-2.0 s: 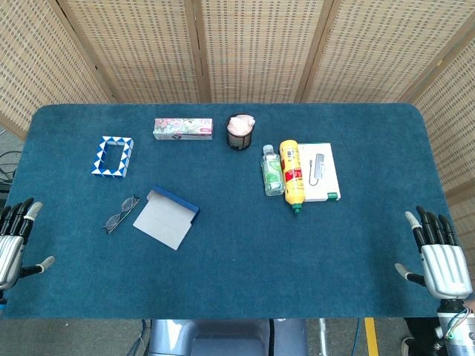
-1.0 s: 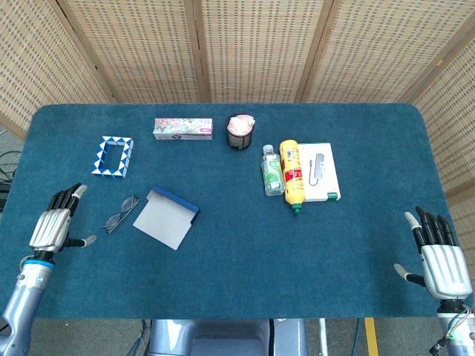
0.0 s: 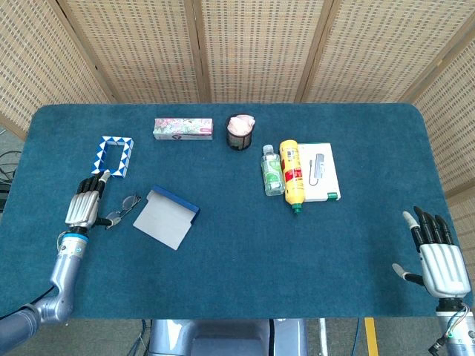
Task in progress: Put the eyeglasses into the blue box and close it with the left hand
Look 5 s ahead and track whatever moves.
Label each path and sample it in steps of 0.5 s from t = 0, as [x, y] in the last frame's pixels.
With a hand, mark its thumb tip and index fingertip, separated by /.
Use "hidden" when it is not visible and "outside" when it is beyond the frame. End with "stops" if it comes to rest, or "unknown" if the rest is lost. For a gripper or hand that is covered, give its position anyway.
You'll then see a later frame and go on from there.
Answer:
thin-framed eyeglasses: [122, 211] [117, 202] [117, 202] [117, 202] [117, 202] [117, 201] [115, 202] [127, 208] [150, 215] [163, 215] [170, 212]
left robot hand: [120, 219]/[109, 173] [108, 209]/[97, 163] [114, 215]/[114, 176] [115, 211]/[116, 185] [119, 208]/[119, 193] [118, 205]/[119, 199] [113, 203]/[113, 199] [124, 206]/[124, 202] [145, 212]/[148, 207] [159, 212]/[161, 208] [165, 212]/[170, 202]

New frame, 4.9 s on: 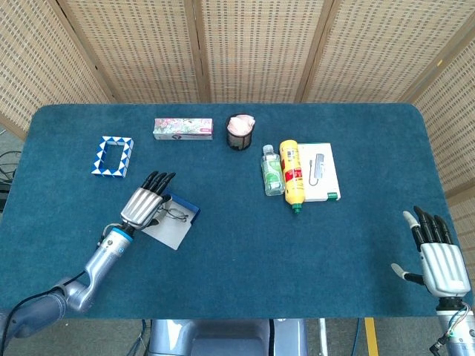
thin-framed eyeglasses: [169, 212] [174, 210] [175, 209] [174, 208] [174, 208] [174, 208] [175, 208] [176, 206] [177, 203] [176, 205] [167, 215]
left robot hand: [164, 211]/[168, 206] [168, 212]/[181, 185] [165, 223]/[180, 186] [155, 236]/[171, 202] [150, 242]/[163, 215] [151, 240]/[162, 216] [151, 238]/[161, 215] [152, 234]/[161, 216] [151, 227]/[159, 214] [154, 223]/[160, 211] [150, 223]/[155, 217]

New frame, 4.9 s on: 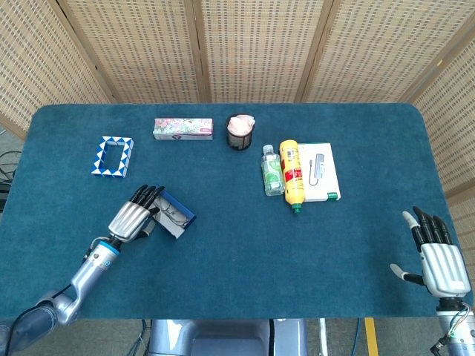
thin-framed eyeglasses: [171, 212] [154, 226] hidden hidden hidden hidden hidden hidden hidden hidden hidden
blue glasses box: [166, 211] [153, 224] [146, 230] stops
left robot hand: [154, 222]/[158, 215] [138, 229]/[142, 222] [135, 231]/[138, 225] [140, 226]/[145, 220] [143, 220]/[153, 204] [138, 228]/[156, 192] [137, 244]/[163, 204] [141, 244]/[161, 213] [142, 242]/[162, 214] [128, 233]/[144, 194] [108, 222]/[115, 173]

